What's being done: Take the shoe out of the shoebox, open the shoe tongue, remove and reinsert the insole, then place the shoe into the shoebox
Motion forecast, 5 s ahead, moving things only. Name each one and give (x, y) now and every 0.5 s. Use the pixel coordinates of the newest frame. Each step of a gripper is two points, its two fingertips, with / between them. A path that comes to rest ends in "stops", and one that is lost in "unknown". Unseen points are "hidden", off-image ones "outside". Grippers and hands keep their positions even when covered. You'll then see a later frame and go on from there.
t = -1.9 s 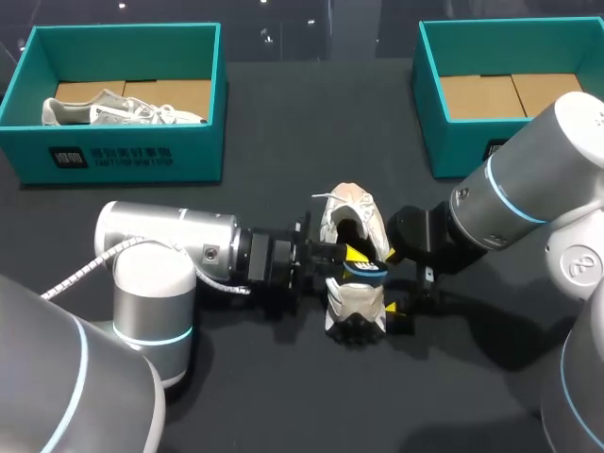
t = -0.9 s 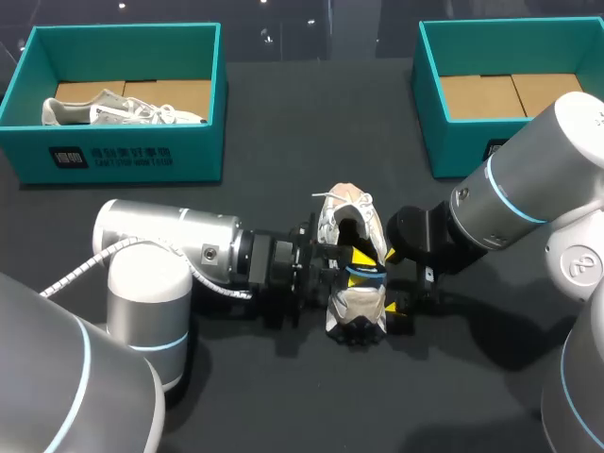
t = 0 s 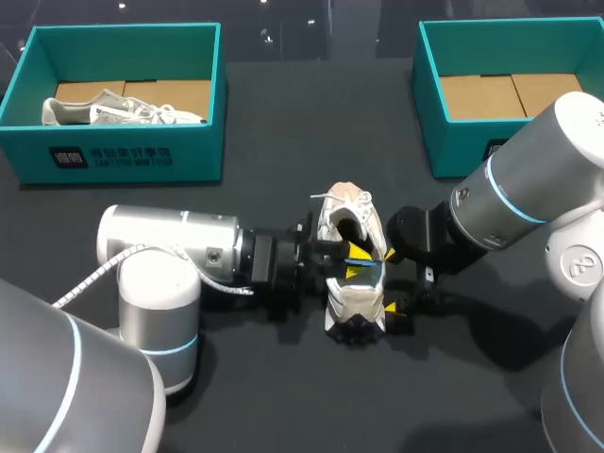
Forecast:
robot's left gripper: (369, 262)/(368, 267) (373, 265)/(372, 274) (374, 272)/(374, 275) (374, 260)/(371, 278) (368, 263)/(362, 284) (344, 264)/(335, 285) (314, 266)/(303, 285) (281, 266)/(281, 266) (274, 262)/(273, 262) (303, 254)/(303, 254) (323, 252)/(323, 252)
robot's right gripper: (390, 313)/(390, 268) (390, 313)/(390, 268) (390, 313)/(390, 268) (390, 313)/(390, 268) (392, 311)/(392, 267) (420, 300)/(421, 257) (450, 294)/(451, 251) (463, 293)/(460, 249) (484, 287)/(483, 245) (508, 288)/(507, 245) (510, 289)/(508, 245)

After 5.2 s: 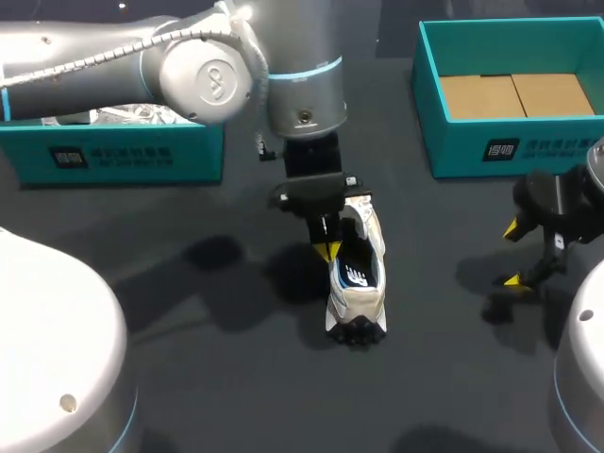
robot's left gripper: (329, 258)/(328, 258) (338, 270)/(338, 270) (340, 279)/(340, 279) (338, 277)/(338, 277) (336, 282)/(336, 282) (342, 295)/(342, 295) (353, 287)/(353, 287) (350, 298)/(350, 298) (354, 292)/(354, 292) (348, 293)/(348, 293) (358, 288)/(358, 288)

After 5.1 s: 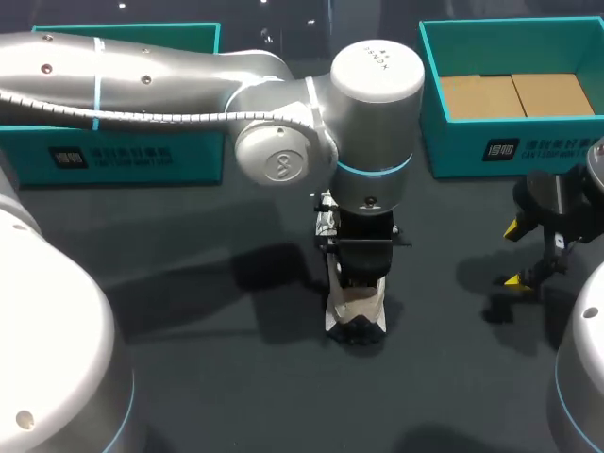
robot's left gripper: (359, 282)/(359, 282) (348, 265)/(346, 265) (361, 261)/(343, 262) (372, 261)/(338, 261) (378, 258)/(329, 260) (375, 248)/(330, 252) (367, 232)/(328, 237) (354, 202)/(331, 206) (348, 205)/(337, 207) (357, 244)/(348, 245) (365, 257)/(355, 258)

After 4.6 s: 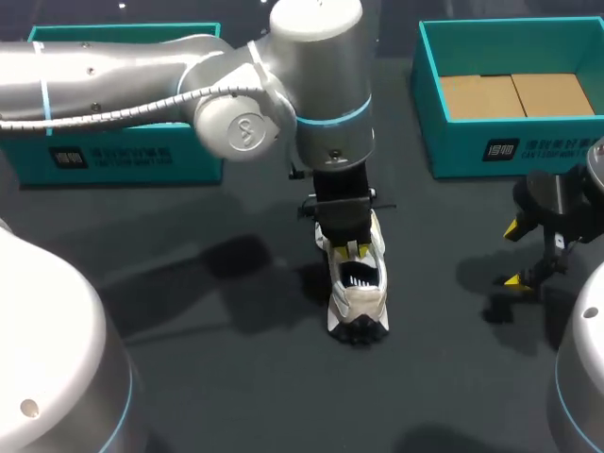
robot's left gripper: (357, 253)/(348, 254) (363, 254)/(353, 255) (365, 259)/(350, 261) (373, 251)/(323, 267) (380, 248)/(329, 276) (373, 239)/(341, 283) (360, 247)/(351, 297) (363, 265)/(356, 312) (370, 283)/(367, 331) (363, 289)/(366, 337) (358, 300)/(362, 342)

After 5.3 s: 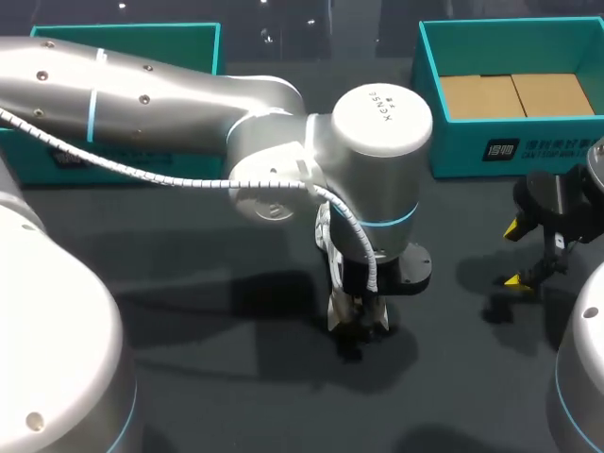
beige sneaker: (354, 262) (354, 262) (352, 257) (337, 218) (322, 181) (320, 158) (264, 85) (187, 43) (109, 7) (71, 0) (43, 0)
robot's left gripper: (358, 303)/(362, 341) (360, 314)/(362, 336) (359, 325)/(360, 334) (357, 305)/(358, 313) (326, 245)/(326, 254) (315, 226)/(314, 235) (254, 149)/(253, 157) (167, 100)/(166, 107) (87, 60)/(84, 67) (48, 41)/(44, 47) (10, 14)/(5, 19)

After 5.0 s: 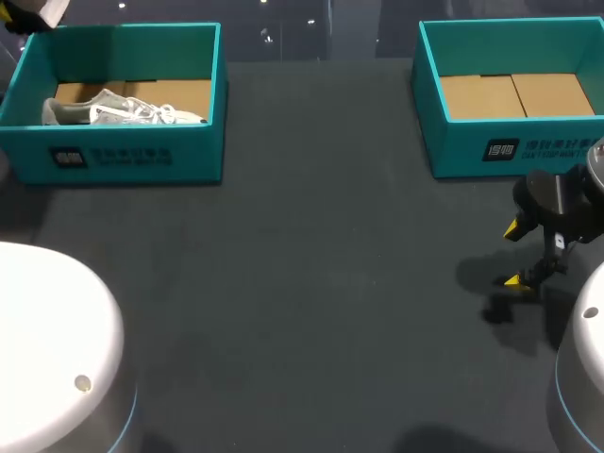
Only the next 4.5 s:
beige sneaker: (43, 0) (64, 2) (85, 3) (93, 11) (98, 25) (104, 39) (113, 54) (119, 64) (124, 71) (130, 76)
robot's left gripper: (10, 14)/(5, 19) (12, 14)/(3, 18) (8, 15)/outside (11, 15)/(1, 14) (20, 32)/(11, 32) (25, 39)/(16, 38) (40, 55)/(31, 53) (50, 62)/(41, 61) (57, 68)/(49, 66) (64, 72)/(56, 71)

